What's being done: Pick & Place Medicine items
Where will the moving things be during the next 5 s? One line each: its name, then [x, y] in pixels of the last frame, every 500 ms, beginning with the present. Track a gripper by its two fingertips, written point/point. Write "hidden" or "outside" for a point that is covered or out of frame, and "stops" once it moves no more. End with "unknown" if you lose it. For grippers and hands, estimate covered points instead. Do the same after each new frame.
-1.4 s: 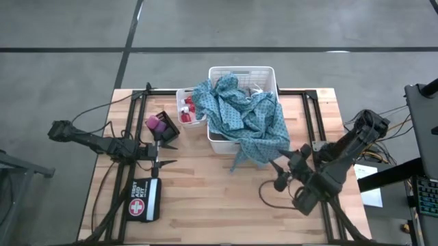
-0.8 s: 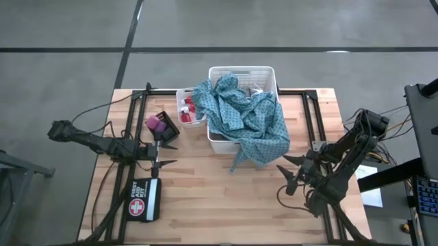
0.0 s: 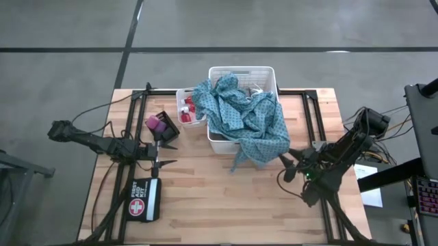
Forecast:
teal patterned hospital gown: [244, 119] [244, 119] [244, 119] [244, 118] [245, 116] [243, 112] [239, 110] [235, 111] [231, 112] stops
robot's right gripper: [279, 154]/[285, 149] [278, 153]/[283, 147] [278, 151]/[281, 148] [280, 148]/[280, 148] [286, 130]/[286, 130] [287, 105]/[287, 105] [262, 95]/[262, 95] [243, 99]/[243, 99] [239, 110]/[239, 110] [240, 113]/[240, 113] [239, 108]/[240, 107]

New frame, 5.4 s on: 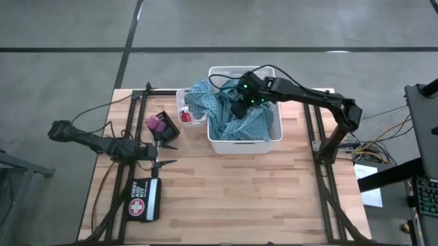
teal patterned hospital gown: [231, 112] [231, 111] [232, 111] [232, 111] [232, 111] [232, 111] [232, 111] [232, 111] [232, 111] [235, 108] [244, 107]
robot's right gripper: [238, 105]/[241, 102] [236, 98]/[242, 93] [242, 94]/[249, 90] [247, 100]/[254, 96] [222, 109]/[226, 100] [213, 114]/[217, 105] [211, 119]/[213, 110] [212, 114]/[214, 109] [214, 111]/[214, 111] [228, 97]/[228, 97] [251, 109]/[251, 109]

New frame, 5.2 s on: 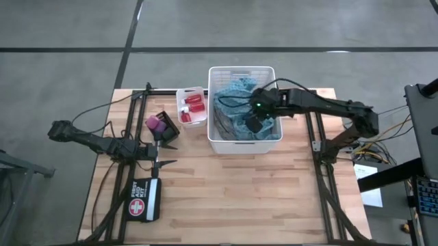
robot's right gripper: [255, 112]/[255, 112] [254, 118]/[254, 118] [255, 118]/[255, 118] [254, 118]/[254, 118] [250, 119]/[254, 115] [247, 117]/[253, 110] [250, 109]/[256, 102] [239, 116]/[243, 107] [234, 147]/[233, 134] [253, 164]/[250, 151] [276, 168]/[272, 155]

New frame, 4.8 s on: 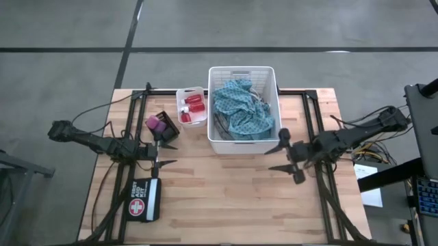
robot's right gripper: [268, 168]/[264, 155] [286, 165]/[281, 152] [292, 167]/[287, 155] [289, 169]/[284, 157] [288, 169]/[283, 157] [288, 169]/[283, 157] [288, 169]/[283, 157] [288, 169]/[282, 157] [283, 173]/[278, 161] stops

